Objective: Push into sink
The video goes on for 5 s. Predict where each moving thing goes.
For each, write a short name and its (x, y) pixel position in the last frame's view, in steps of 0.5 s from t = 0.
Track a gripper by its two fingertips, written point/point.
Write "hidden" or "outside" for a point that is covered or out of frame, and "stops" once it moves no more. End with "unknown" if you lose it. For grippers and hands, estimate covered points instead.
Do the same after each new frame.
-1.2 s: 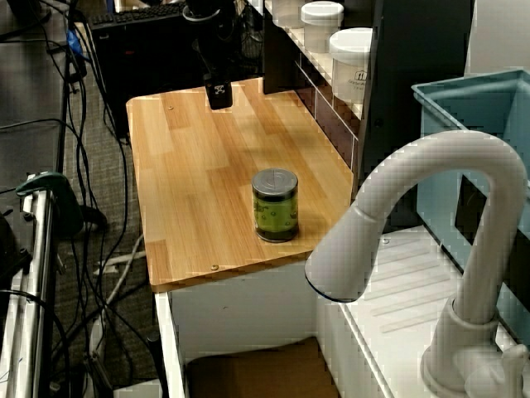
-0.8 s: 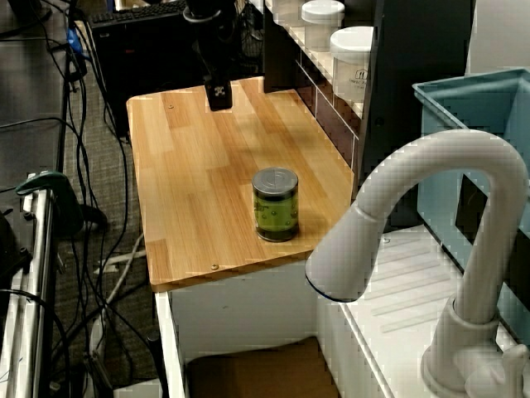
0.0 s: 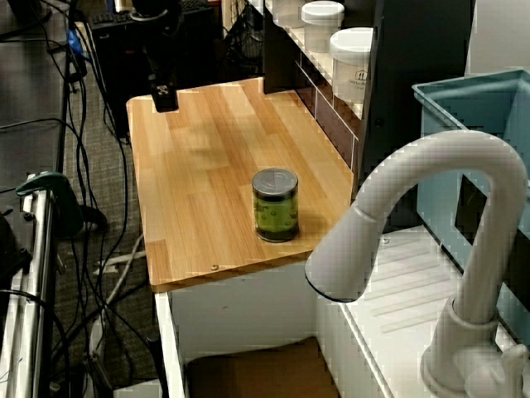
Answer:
green tin can: (275, 205) (275, 205) (275, 205) (275, 205) (275, 205) (275, 205) (275, 205) (277, 209) (280, 221) (286, 242) (288, 309)
black robot gripper: (167, 110)/(166, 105) (201, 116)/(199, 111) (223, 122)/(222, 117) (246, 128)/(244, 123) (268, 133)/(267, 129) (272, 149)/(271, 144) (277, 165)/(275, 160) (279, 181)/(277, 176) (282, 194)/(280, 189) (282, 209)/(281, 204) (279, 226)/(277, 221)

